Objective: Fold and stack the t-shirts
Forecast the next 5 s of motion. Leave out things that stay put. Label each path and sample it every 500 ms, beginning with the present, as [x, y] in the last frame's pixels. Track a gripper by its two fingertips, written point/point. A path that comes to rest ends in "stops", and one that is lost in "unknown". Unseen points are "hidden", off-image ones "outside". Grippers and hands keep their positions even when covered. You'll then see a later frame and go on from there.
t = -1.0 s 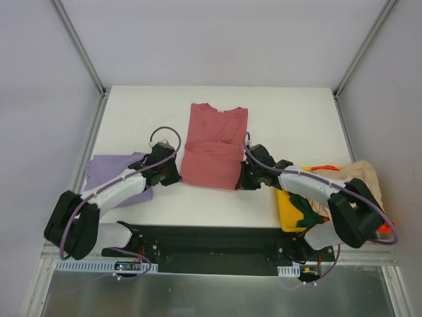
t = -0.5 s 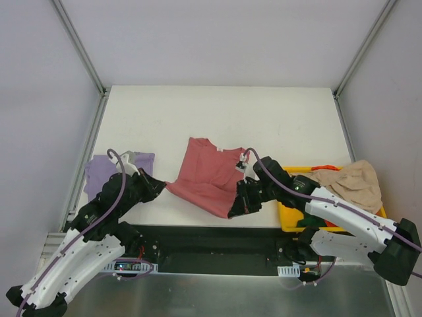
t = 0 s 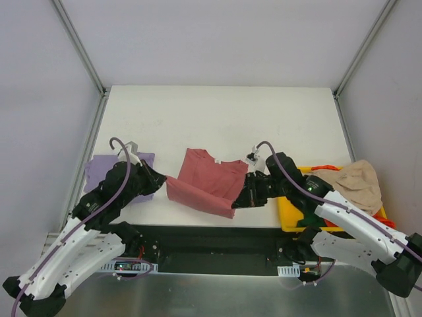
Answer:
salmon-red t-shirt: [208, 182] [209, 180] [210, 177] [210, 175] [210, 175] [211, 175] [211, 176] [191, 179] [172, 180] [157, 175] [146, 170]
robot's left gripper: [165, 176]/[165, 176] [174, 153]/[174, 153] [182, 145]/[182, 144] [177, 145]/[190, 142] [170, 159]/[191, 153] [177, 171]/[195, 167] [193, 169]/[196, 169] [177, 172]/[178, 172] [150, 166]/[151, 167] [138, 159]/[139, 159] [131, 153]/[133, 153]
robot's right gripper: [233, 206]/[233, 206] [242, 175]/[242, 175] [245, 164]/[245, 164] [243, 152]/[251, 156] [245, 160]/[262, 163] [253, 175]/[269, 175] [258, 179]/[276, 178] [265, 181]/[284, 179] [271, 181]/[291, 180] stops

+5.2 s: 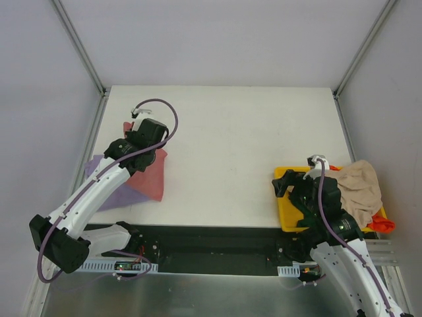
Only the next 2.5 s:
salmon-red t-shirt: [142, 168] [135, 166] [128, 172] [126, 175] [123, 178] [120, 180]
robot's left gripper: [133, 150]/[134, 151] [127, 146]/[128, 146] [104, 166]/[105, 166] [98, 166]/[103, 166] [89, 156]/[115, 148] [158, 161]/[179, 160]

